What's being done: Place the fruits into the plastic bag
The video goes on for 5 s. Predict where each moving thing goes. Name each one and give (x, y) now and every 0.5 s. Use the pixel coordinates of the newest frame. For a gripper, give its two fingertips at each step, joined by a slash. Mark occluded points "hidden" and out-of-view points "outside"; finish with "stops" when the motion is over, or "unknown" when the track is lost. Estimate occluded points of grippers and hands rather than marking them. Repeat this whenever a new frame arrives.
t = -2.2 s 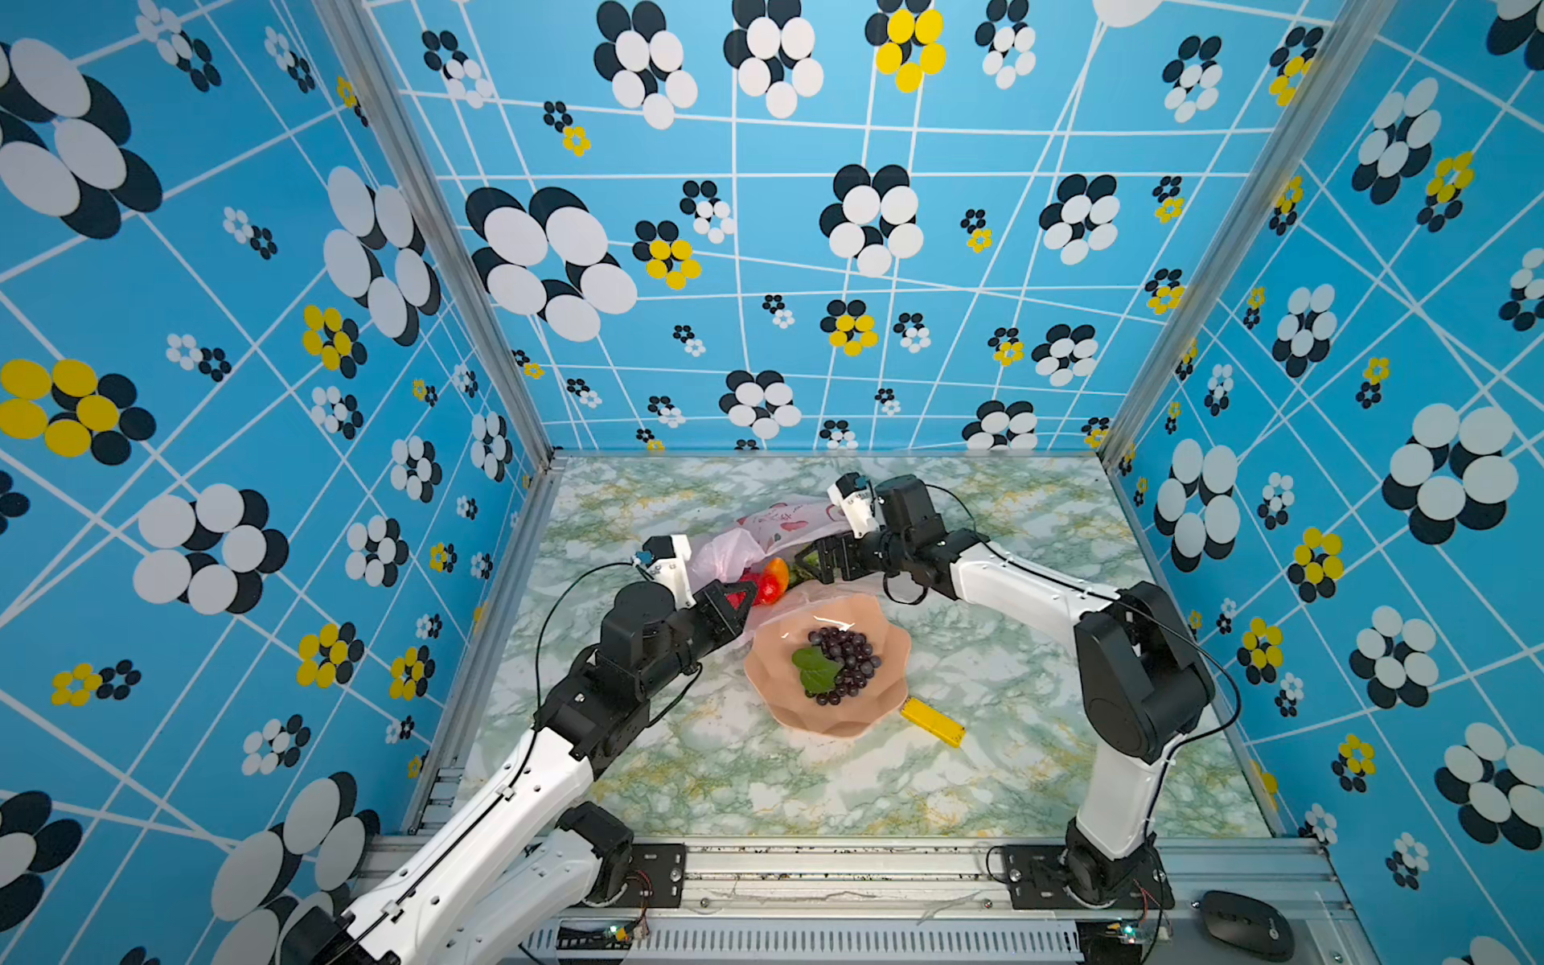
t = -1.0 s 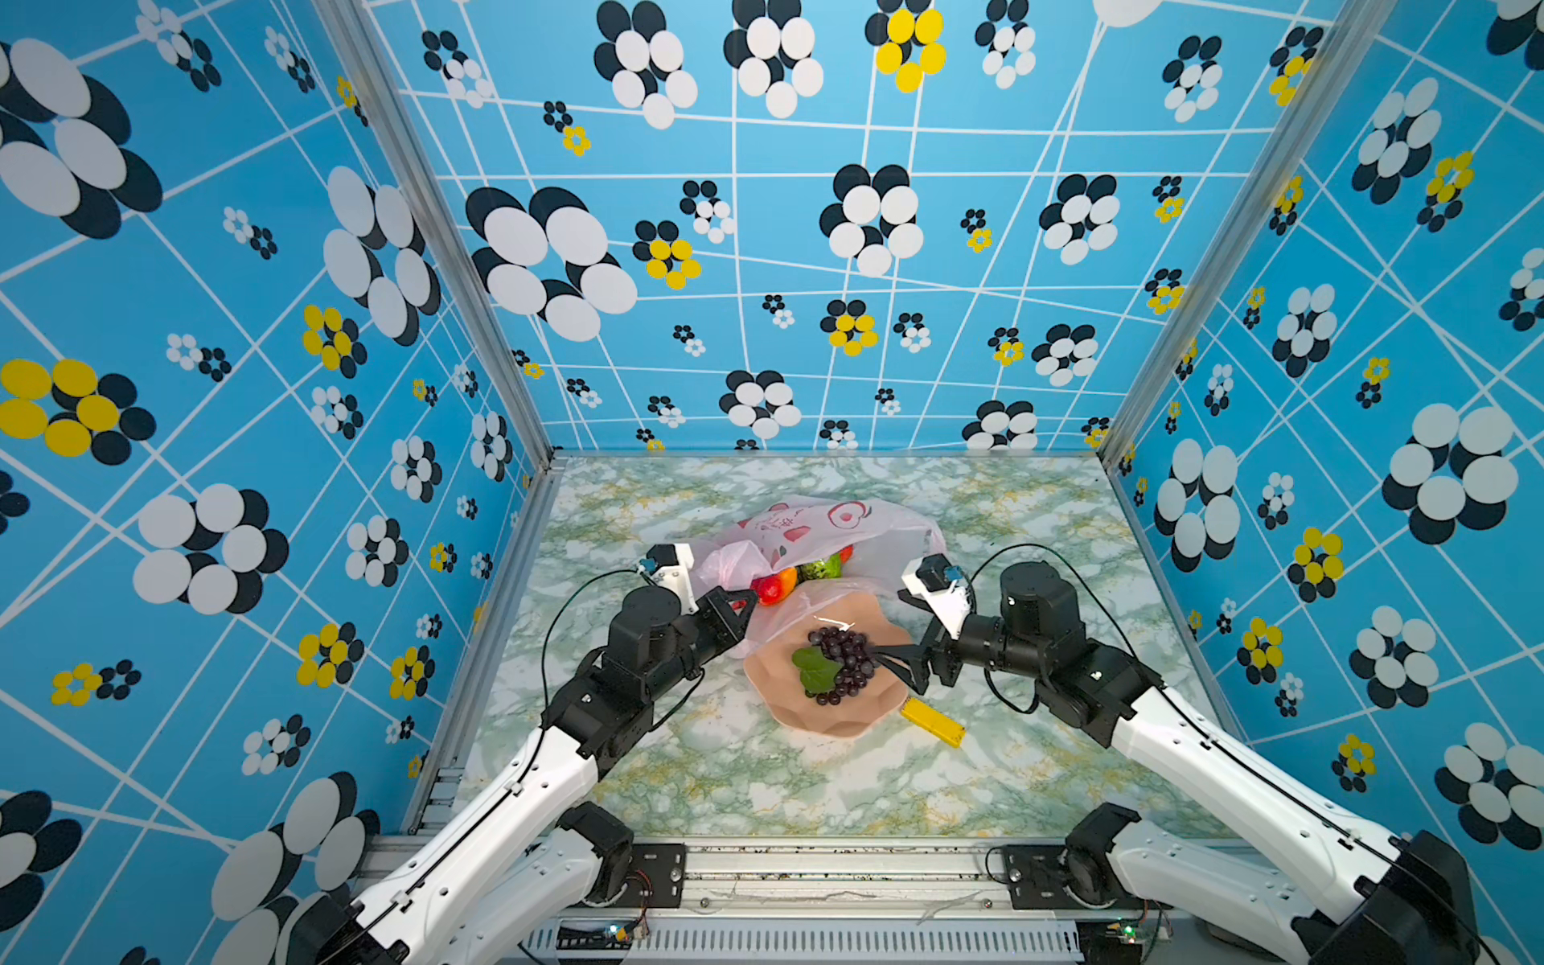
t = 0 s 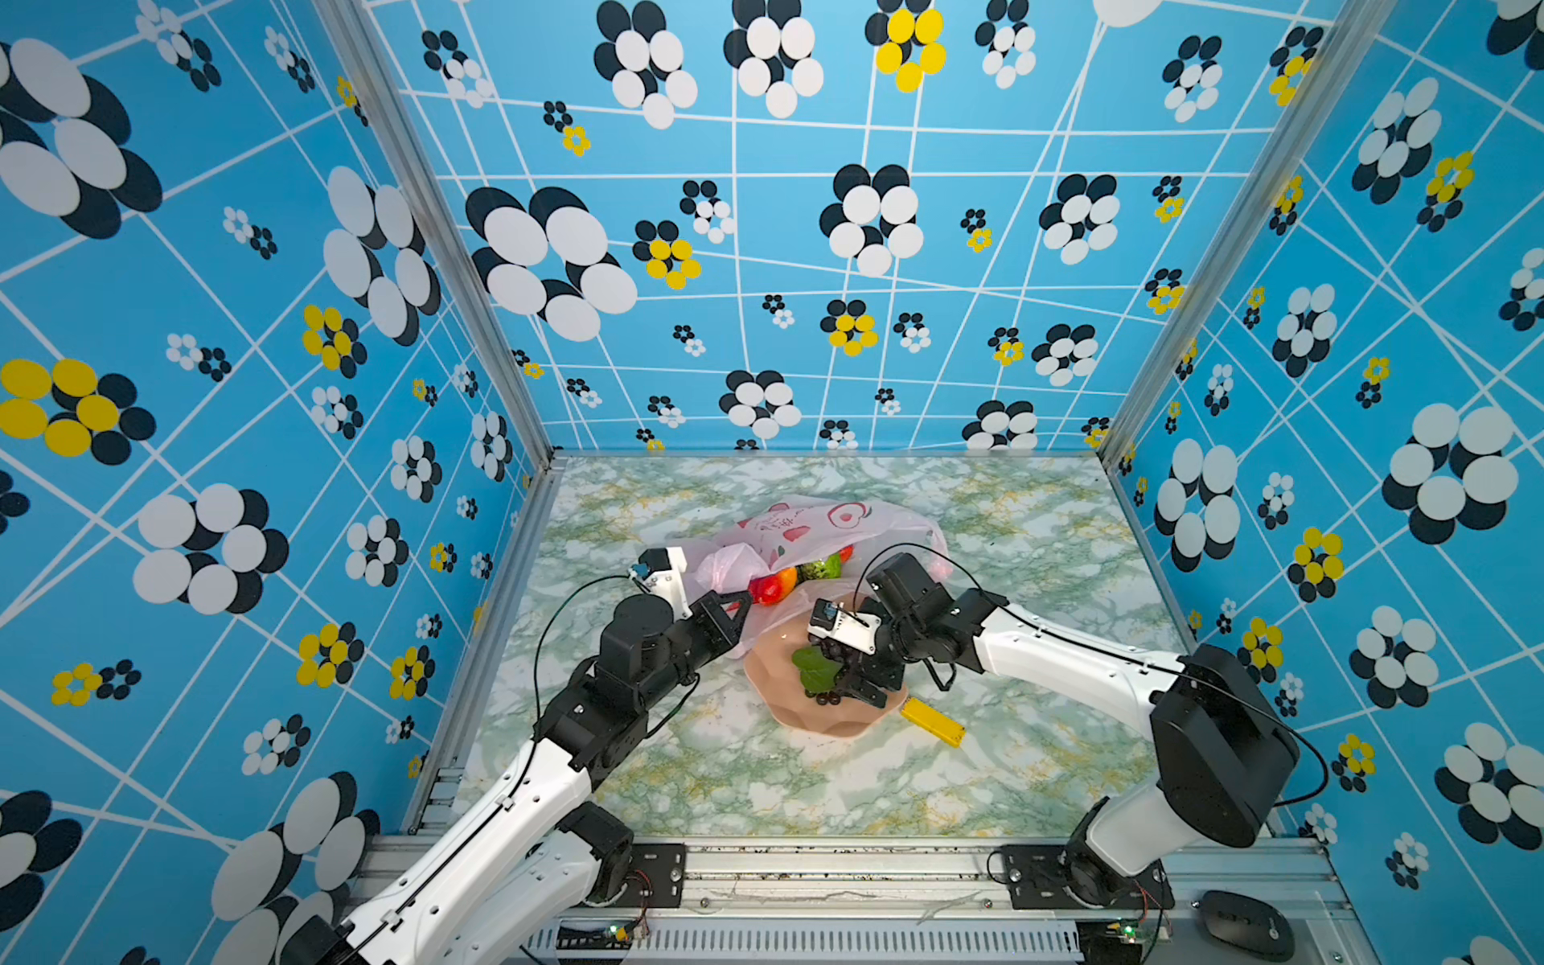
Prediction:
purple grapes with leaf: (832, 668) (834, 670) (834, 670) (829, 665) (829, 659) (828, 656) (820, 652) (820, 629) (835, 608) (842, 600) (825, 591)
robot's right gripper: (837, 691)/(851, 633) (835, 691)/(845, 632) (840, 697)/(848, 639) (834, 686)/(845, 629) (830, 676)/(845, 633) (825, 662)/(839, 638) (811, 653)/(821, 641) (807, 619)/(814, 612) (826, 598)/(829, 596) (844, 589)/(850, 584) (821, 582)/(830, 580)

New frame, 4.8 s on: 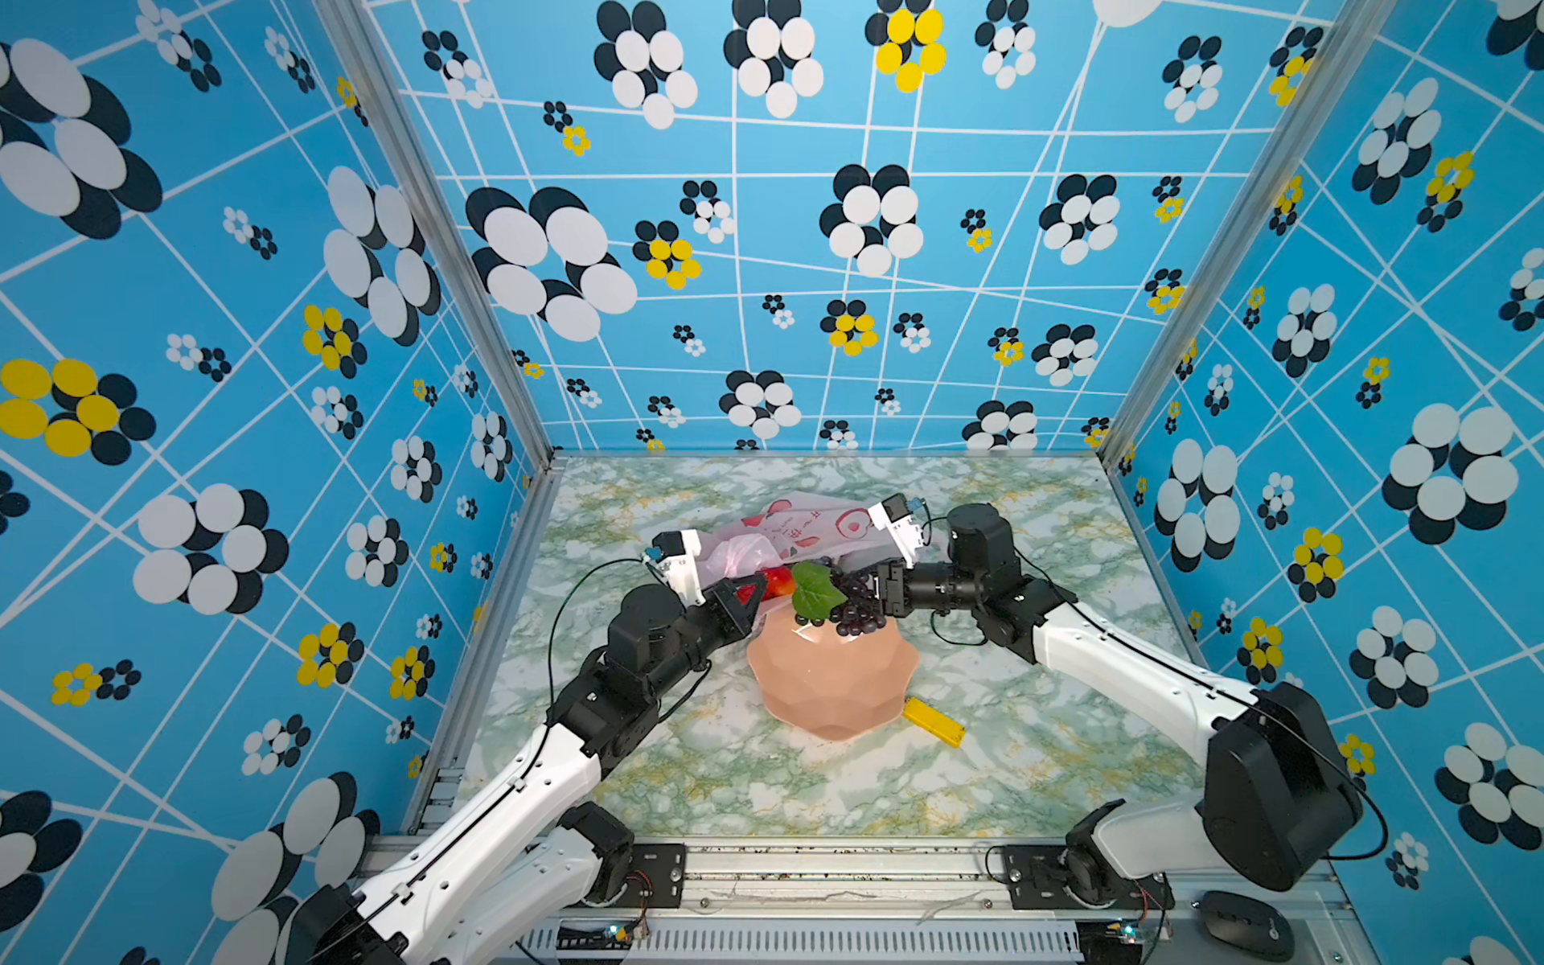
pink plastic bag: (806, 552) (808, 554) (805, 556) (803, 557) (804, 557) (811, 557) (820, 555) (819, 555) (814, 553) (801, 535) (785, 490)
purple grapes with leaf: (835, 598) (816, 582) (806, 574) (788, 569) (767, 565) (764, 570) (762, 574) (762, 574) (762, 574) (760, 574) hidden
robot's left gripper: (767, 576)/(767, 576) (781, 571)/(781, 571) (794, 585)/(794, 585) (798, 585)/(798, 585) (785, 573)/(785, 573) (769, 573)/(769, 573) (766, 576)/(766, 576) (765, 577)/(765, 577) (762, 582)/(762, 582) (725, 505)/(725, 505) (762, 351)/(762, 351)
robot's right gripper: (831, 587)/(840, 584) (810, 579)/(820, 579) (798, 560)/(810, 560) (754, 565)/(769, 562) (727, 567)/(761, 559) (753, 528)/(784, 511) (870, 512)/(900, 509) (908, 565)/(949, 561) (914, 568)/(930, 569) (892, 461)/(893, 461) (858, 357)/(859, 357)

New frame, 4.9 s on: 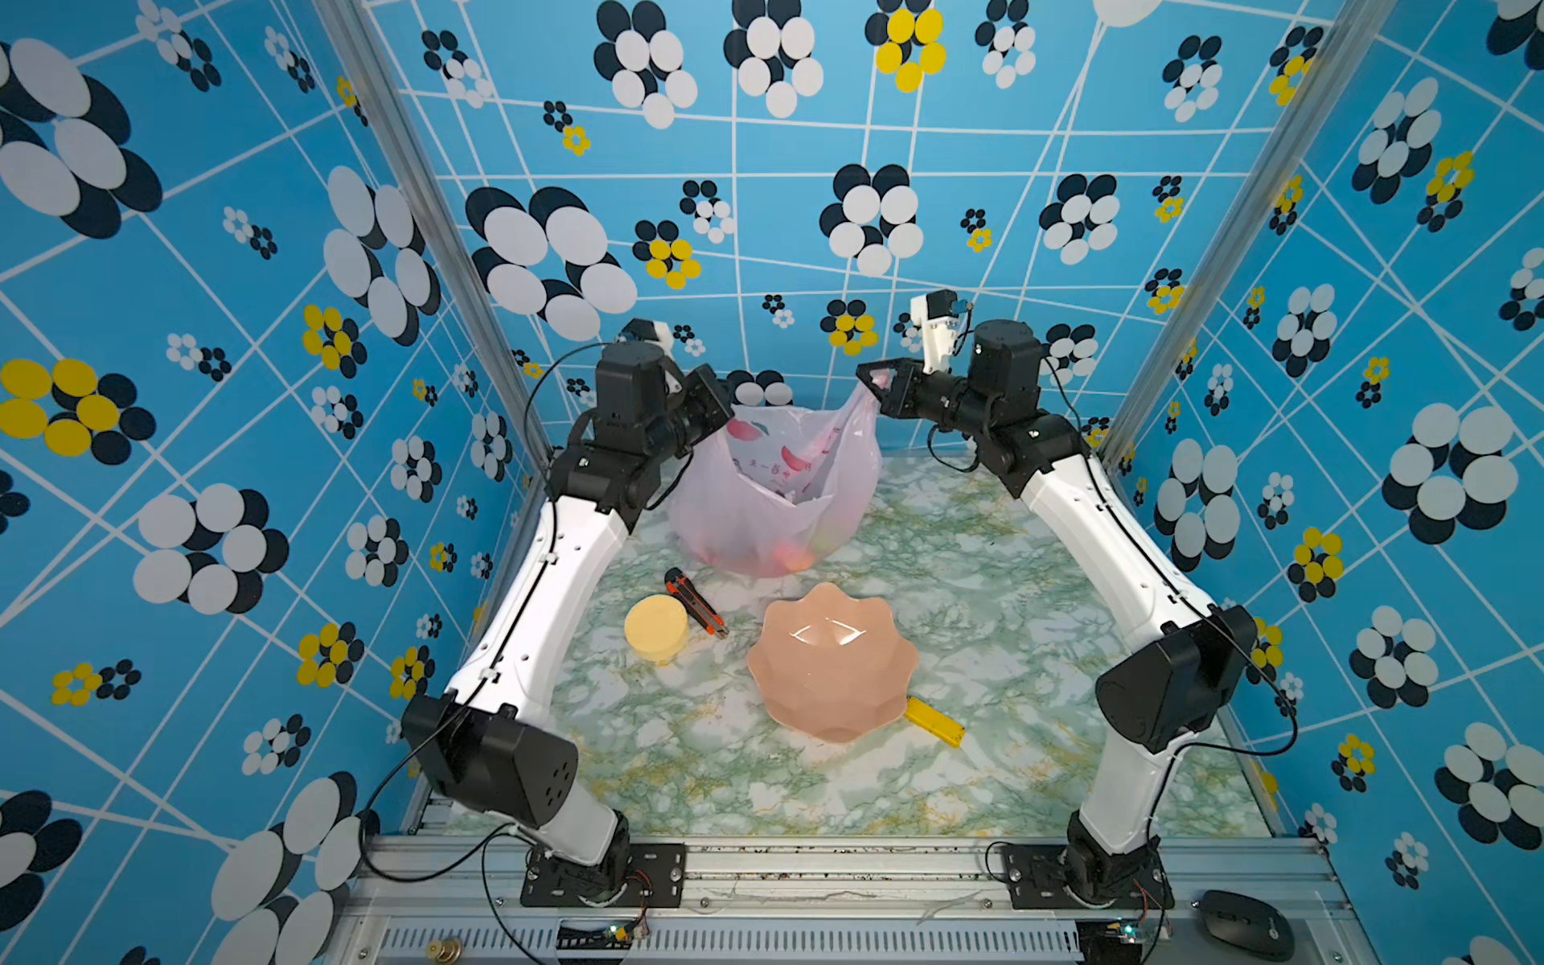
pink plastic bag: (774, 492) (825, 481) (876, 470) (878, 458) (864, 487) (859, 459) (824, 452) (845, 455) (859, 478) stops
red apple: (750, 560) (803, 548) (856, 536) (854, 521) (844, 552) (866, 529) (805, 531) (840, 535) (878, 543) (890, 536) (890, 536)
red-orange mango: (787, 552) (835, 544) (883, 536) (885, 519) (881, 557) (893, 520) (834, 515) (865, 518) (905, 528) (922, 545) (922, 545)
robot's left gripper: (733, 384)/(733, 384) (822, 316)/(822, 316) (809, 346)/(809, 346) (788, 347)/(788, 347) (816, 336)/(816, 336) (760, 356)/(760, 356) (758, 355)/(758, 355) (776, 351)/(776, 351) (765, 382)/(765, 382) (748, 394)/(790, 364) (707, 390)/(759, 368)
robot's right gripper: (859, 370)/(860, 370) (907, 298)/(908, 298) (969, 316)/(971, 316) (997, 319)/(998, 320) (987, 340)/(988, 341) (994, 313)/(995, 313) (987, 309)/(987, 309) (988, 320)/(989, 321) (965, 343)/(965, 344) (960, 342)/(980, 363) (994, 383)/(1031, 400)

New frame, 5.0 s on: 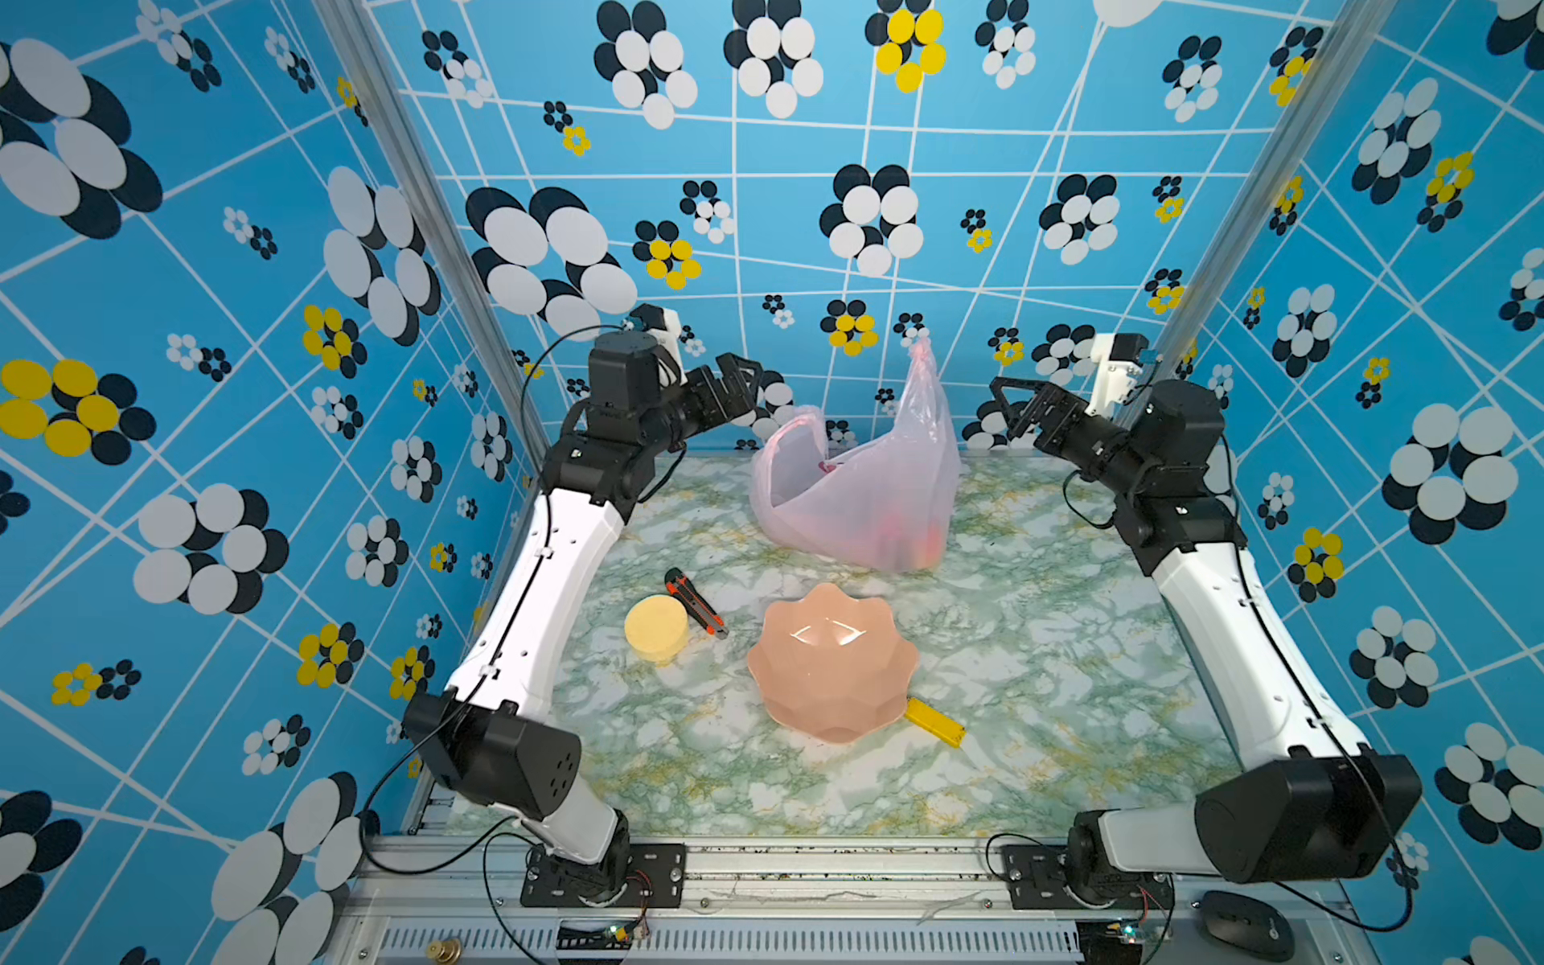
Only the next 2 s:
robot's left gripper: (707, 390)/(759, 368) (604, 549)/(664, 526) (582, 594)/(643, 574) (604, 589)/(663, 583) (603, 581)/(660, 576)
robot's right gripper: (994, 383)/(1031, 400) (1000, 539)/(1058, 543) (997, 592)/(1056, 594) (1004, 579)/(1063, 585) (1007, 578)/(1066, 584)

